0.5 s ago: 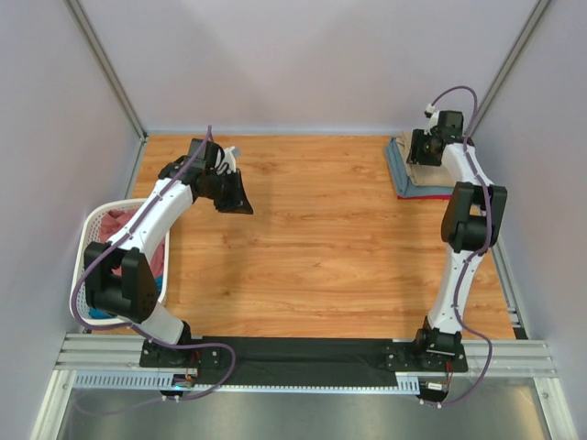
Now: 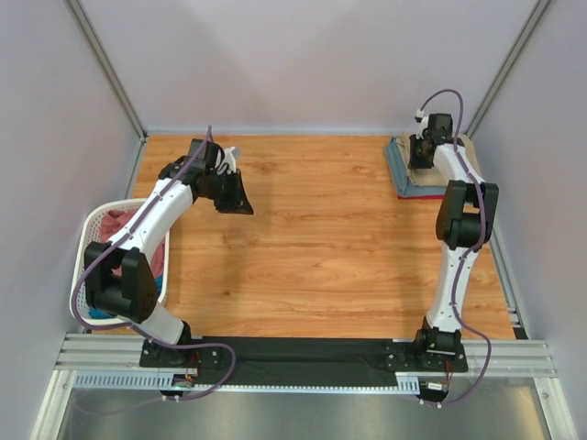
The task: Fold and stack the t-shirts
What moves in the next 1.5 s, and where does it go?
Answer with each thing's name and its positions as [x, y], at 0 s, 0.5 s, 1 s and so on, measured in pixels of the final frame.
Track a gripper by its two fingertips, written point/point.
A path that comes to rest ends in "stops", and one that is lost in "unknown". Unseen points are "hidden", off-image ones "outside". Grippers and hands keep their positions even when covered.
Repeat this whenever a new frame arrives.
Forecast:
robot's left gripper: [253, 212]/[253, 212] [254, 211]/[254, 211] [256, 210]/[256, 210] [234, 201]/[255, 205]
robot's right gripper: [411, 166]/[415, 166] [410, 165]/[410, 165] [398, 164]/[418, 165] [369, 205]/[401, 212]

